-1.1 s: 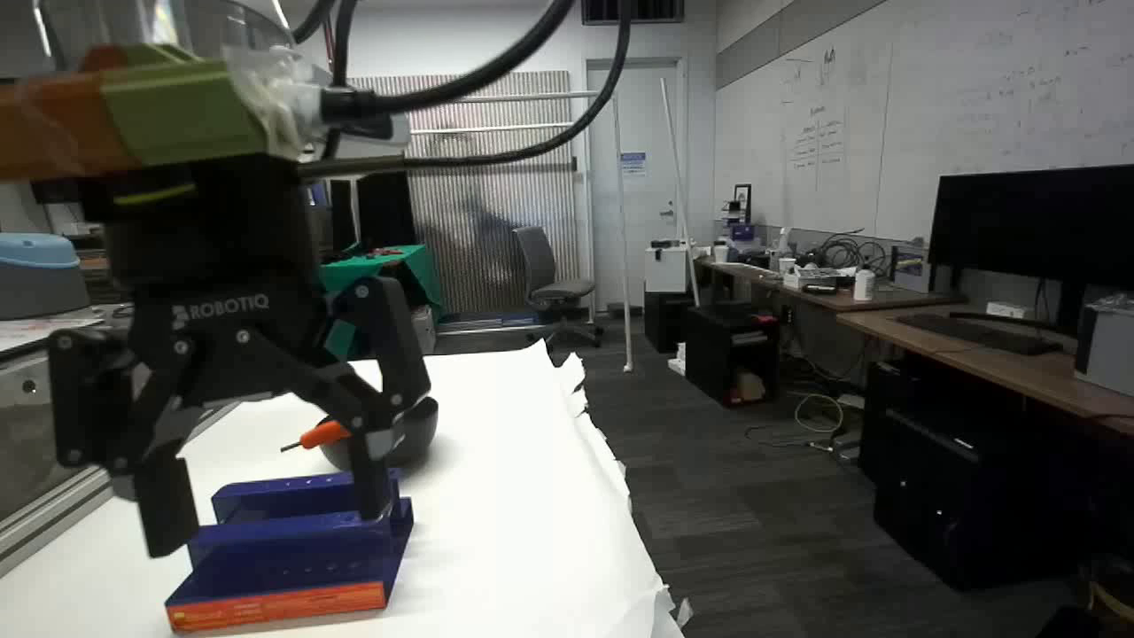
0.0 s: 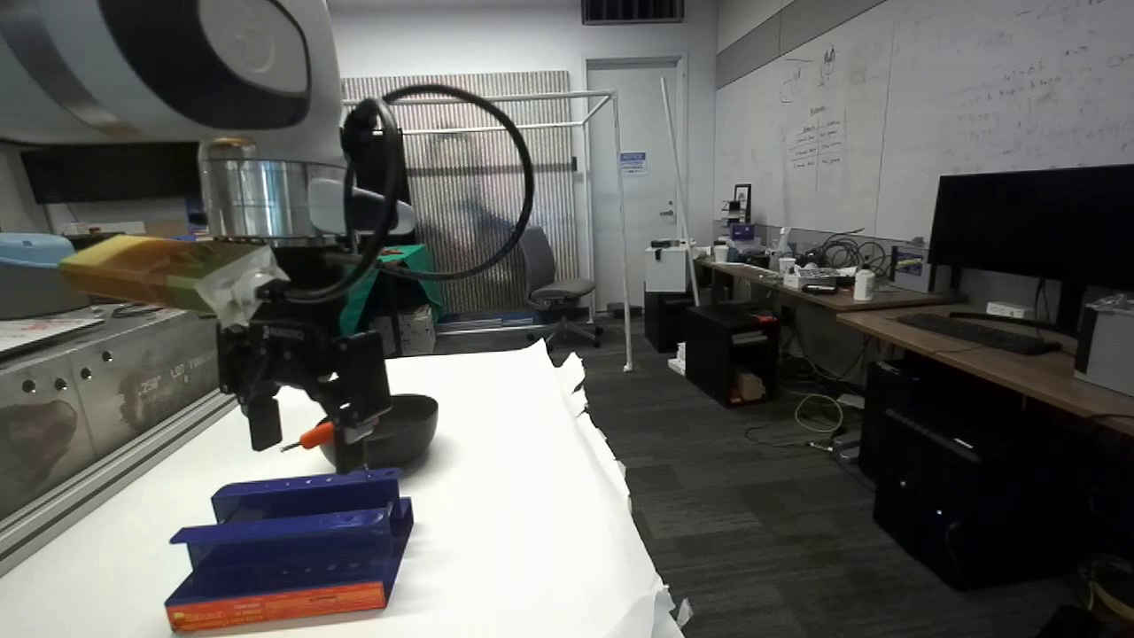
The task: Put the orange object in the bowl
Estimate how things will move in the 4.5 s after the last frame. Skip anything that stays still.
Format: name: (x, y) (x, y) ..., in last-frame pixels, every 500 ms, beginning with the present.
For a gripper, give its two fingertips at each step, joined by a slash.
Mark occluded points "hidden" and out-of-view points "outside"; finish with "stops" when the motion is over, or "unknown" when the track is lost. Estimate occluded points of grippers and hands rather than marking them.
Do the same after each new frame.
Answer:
orange T-handle hex key: (337, 438) (337, 437) (338, 436) (334, 416) (325, 335) (343, 308) (340, 358) (337, 408) (354, 452) (359, 445)
gripper: (348, 469)/(270, 449) (345, 439)/(291, 407) (353, 456)/(321, 435) (349, 444)/(338, 438) (328, 343)/(322, 341) (362, 323)/(356, 321) (331, 375)/(325, 373) (331, 404)/(326, 402) (398, 430)/(363, 419) (392, 415)/(331, 400)

